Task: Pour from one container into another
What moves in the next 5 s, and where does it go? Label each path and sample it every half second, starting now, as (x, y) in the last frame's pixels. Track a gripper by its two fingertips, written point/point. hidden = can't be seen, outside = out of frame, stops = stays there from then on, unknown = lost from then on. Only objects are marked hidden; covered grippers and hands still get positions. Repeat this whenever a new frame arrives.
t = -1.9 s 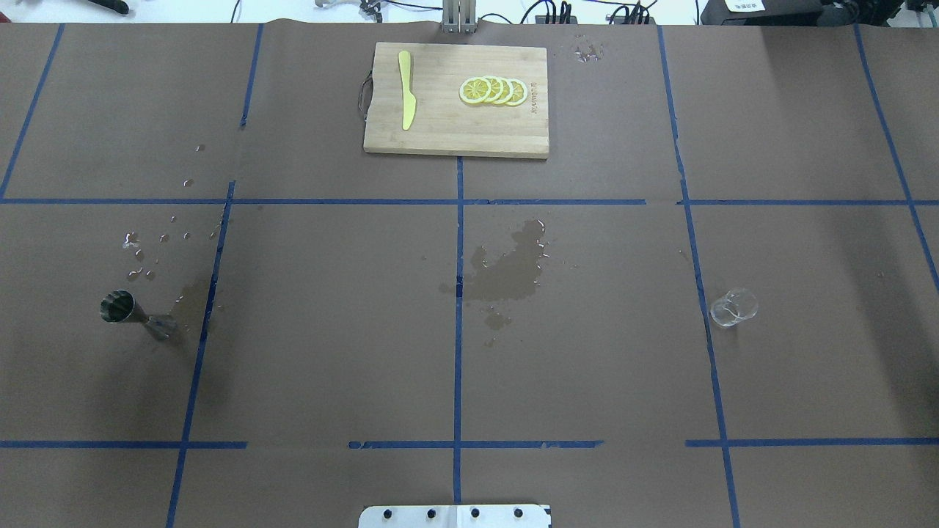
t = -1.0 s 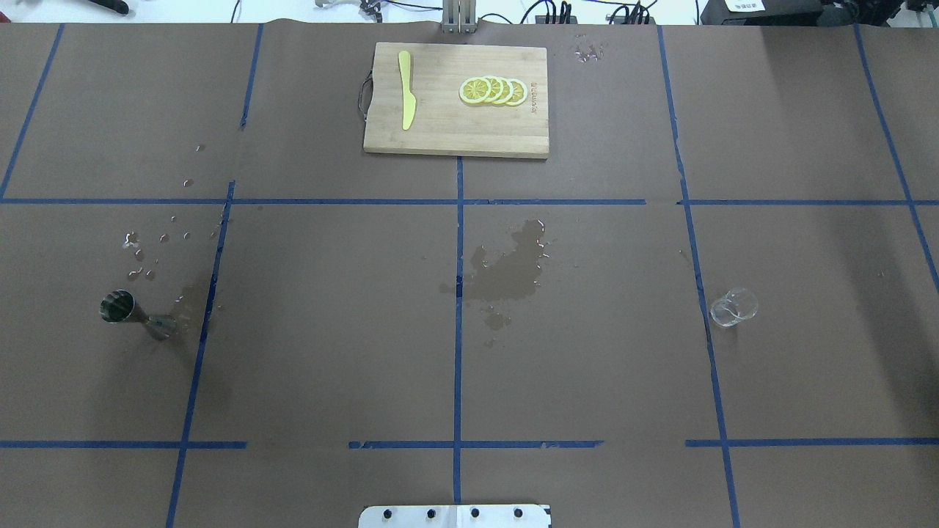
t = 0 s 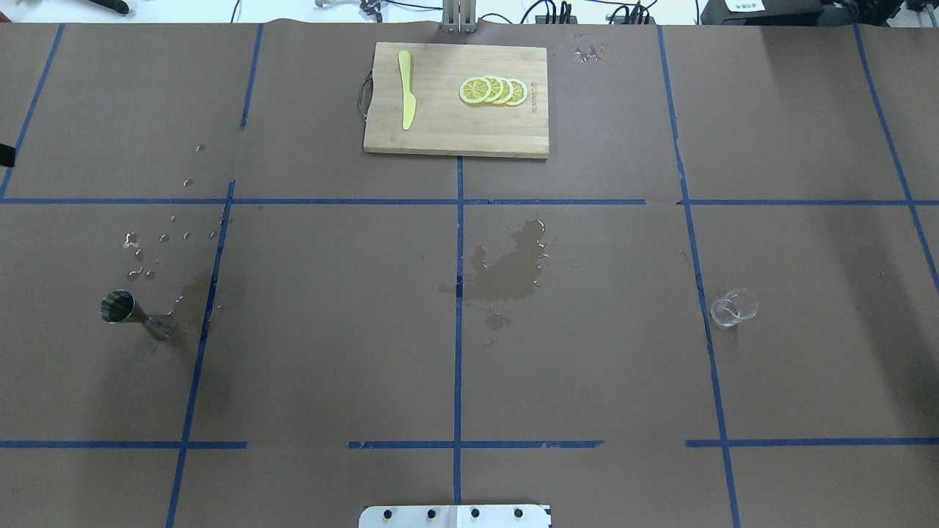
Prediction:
robot's left gripper: outside/(5, 162) outside/(41, 239) (52, 330)/(123, 318) (64, 372)/(135, 354) (76, 364)/(144, 343) (97, 337)/(162, 321) (107, 337)/(171, 326) (115, 334)/(177, 323) (107, 319)/(168, 307) (148, 314)/(199, 302) (139, 306)/(188, 295)

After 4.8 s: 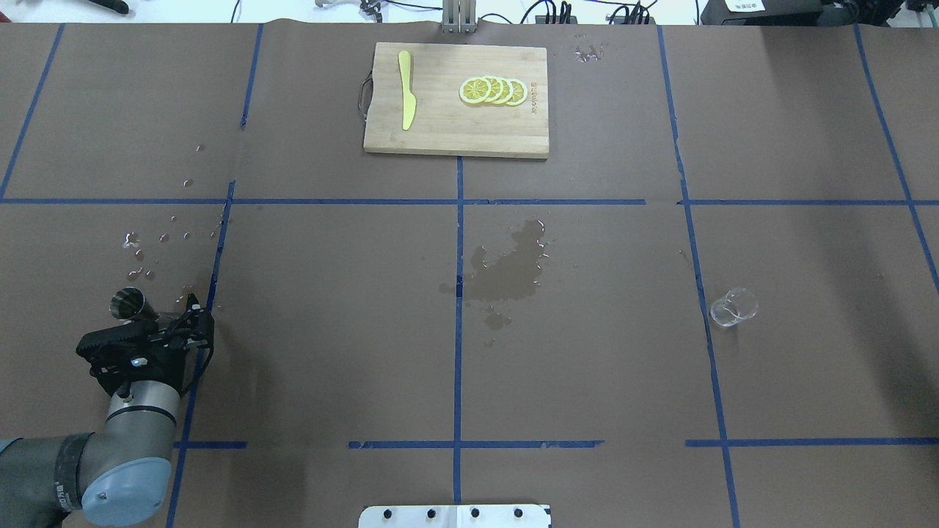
steel jigger: (147, 314) (148, 313) (150, 312) (149, 305) (146, 294) (157, 283) (198, 269) (228, 243) (265, 228) (308, 214) (343, 204)
robot's left gripper: (144, 308)/(193, 296) (135, 304)/(181, 294) (145, 299)/(173, 293) (149, 296)/(167, 291) (143, 282)/(155, 278) (164, 274)/(176, 270) (210, 257)/(222, 254) (234, 223)/(247, 222) (284, 207)/(299, 208) (324, 196)/(338, 198) (352, 188)/(365, 192)
robot's right gripper: outside outside outside outside outside outside outside outside outside (869, 192)/(931, 190) (772, 239)/(838, 237)

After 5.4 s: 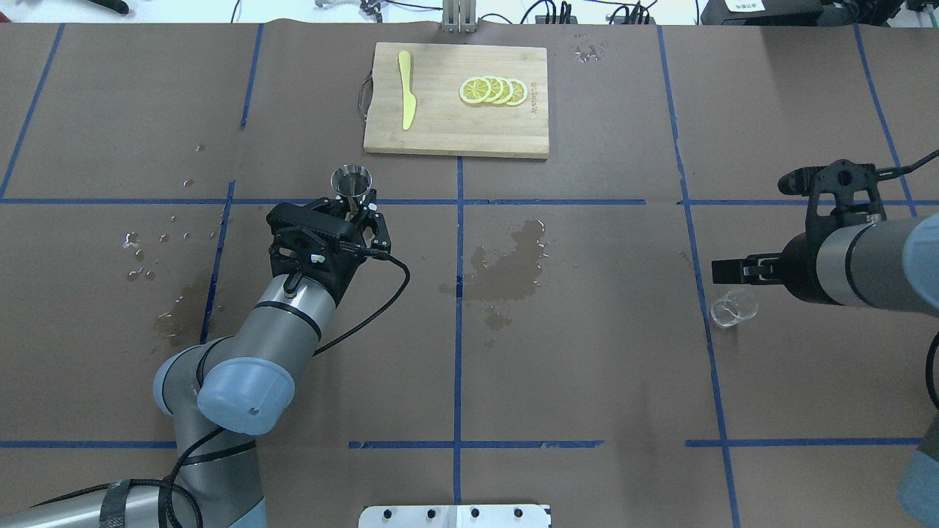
steel jigger: (358, 201) (359, 201) (370, 207) (398, 205) (413, 199) (414, 193) (414, 191) (414, 191) (414, 192) (415, 193) (422, 197)
small clear glass beaker: (734, 308) (734, 308) (734, 308) (734, 308) (734, 308) (734, 308) (734, 308) (733, 308) (730, 306) (725, 304) (709, 291)
robot's left gripper: (360, 186)/(373, 190) (361, 186)/(374, 191) (369, 194)/(382, 199) (400, 194)/(413, 200) (415, 190)/(427, 196) (416, 184)/(428, 190) (415, 181)/(427, 187) (416, 182)/(428, 188) (416, 183)/(428, 189) (417, 183)/(429, 189) (421, 190)/(433, 196)
robot's right gripper: (723, 267)/(791, 262) (732, 284)/(797, 275) (728, 288)/(790, 275) (730, 291)/(790, 277) (724, 309)/(781, 293) (707, 312)/(762, 298) (697, 313)/(751, 299) (700, 312)/(751, 298) (705, 305)/(741, 296) (709, 298)/(738, 290) (697, 291)/(725, 282)

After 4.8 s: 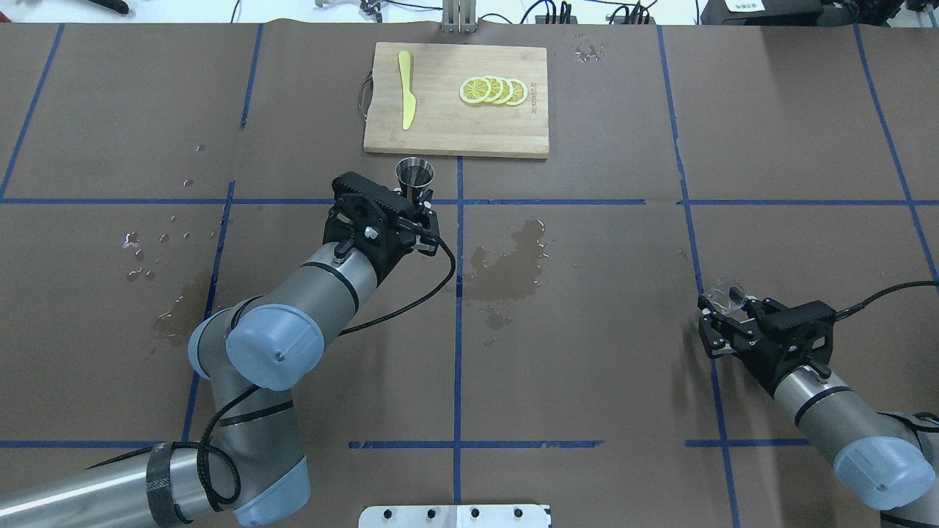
steel jigger: (417, 194) (433, 203) (449, 212) (463, 218) (476, 219) (490, 220) (494, 220) stops
small clear glass beaker: (720, 302) (684, 268) (648, 235) hidden hidden hidden hidden hidden hidden (525, 138) (524, 138)
robot's left gripper: (419, 185)/(431, 192) (427, 198)/(439, 205) (444, 208)/(455, 216) (474, 218)/(484, 227) (487, 218)/(498, 226) (498, 218)/(508, 227) (502, 219)/(512, 227) stops
robot's right gripper: (702, 295)/(731, 286) (679, 270)/(708, 256) (631, 241)/(658, 225) (601, 207)/(630, 185) (586, 183)/(615, 157) (574, 154)/(602, 123) (559, 140)/(584, 105) (540, 145)/(560, 108) (528, 147)/(544, 108) (526, 154)/(536, 114) (528, 147)/(532, 107)

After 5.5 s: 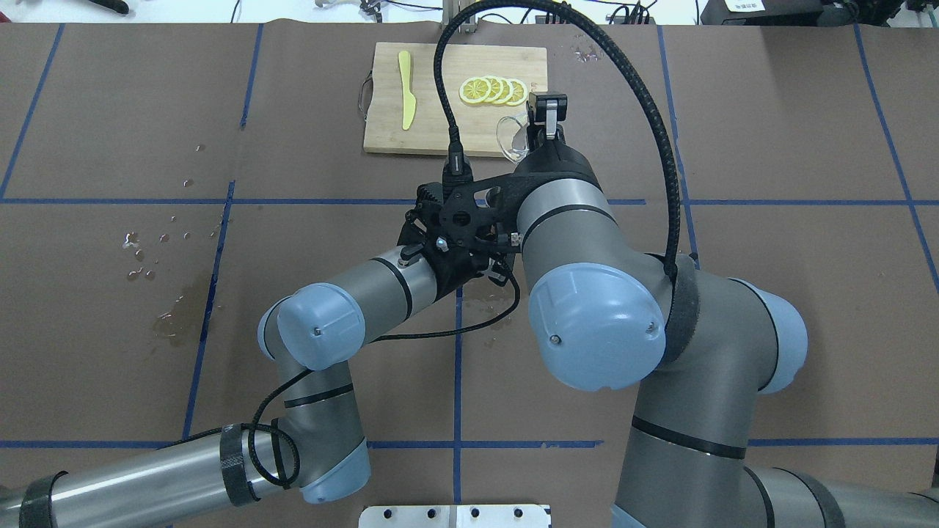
steel jigger: (499, 214) (499, 214) (499, 213) (499, 213) (499, 208) (499, 202) (495, 198) (473, 187) (440, 170) (377, 150) (310, 146)
small clear glass beaker: (522, 138) (521, 139) (524, 138) (525, 135) (516, 140) (514, 131) (569, 88) (606, 93) (640, 107) (678, 136) (716, 161)
robot's left gripper: (509, 216)/(519, 225) (511, 215)/(521, 224) (510, 215)/(520, 223) (510, 215)/(520, 223) (509, 210)/(519, 218) (507, 205)/(517, 213) (505, 199)/(515, 207) (493, 186)/(504, 194) (461, 165)/(472, 172) (387, 136)/(400, 142) (313, 131)/(327, 134)
robot's right gripper: (531, 142)/(533, 102) (530, 143)/(528, 104) (532, 142)/(526, 104) (531, 138)/(525, 100) (522, 146)/(526, 107) (516, 135)/(531, 96) (540, 100)/(568, 63) (583, 83)/(623, 53) (619, 106)/(661, 90) (646, 146)/(686, 140) (697, 166)/(735, 162)

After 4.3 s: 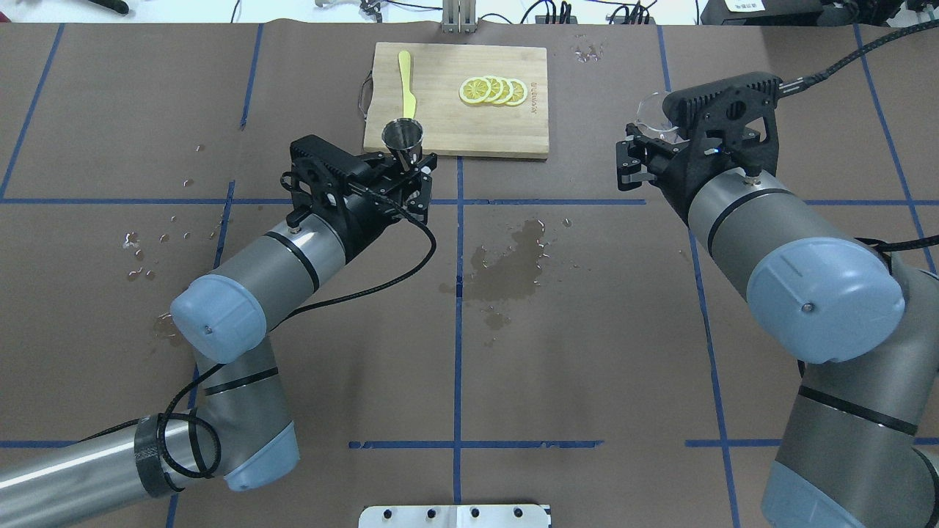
steel jigger: (406, 155) (340, 143) (270, 152) (212, 167) (168, 183) (152, 198) (142, 214) (143, 233) (145, 252) (147, 255) (151, 259)
small clear glass beaker: (657, 122) (704, 154) (729, 169) (757, 190) (764, 209) (757, 227) (748, 245) (745, 249) (744, 251) stops
robot's left gripper: (419, 147)/(431, 153) (349, 129)/(362, 133) (273, 135)/(287, 138) (219, 155)/(233, 157) (177, 172)/(190, 173) (150, 186)/(162, 185) (150, 205)/(162, 204) (152, 226)/(164, 225) (151, 237)/(163, 236) (152, 239)/(164, 238) (158, 244)/(170, 243)
robot's right gripper: (632, 127)/(673, 117) (682, 161)/(721, 156) (706, 172)/(744, 169) (732, 189)/(769, 188) (739, 206)/(773, 205) (731, 217)/(763, 217) (722, 238)/(753, 237) (720, 244)/(752, 243) stops

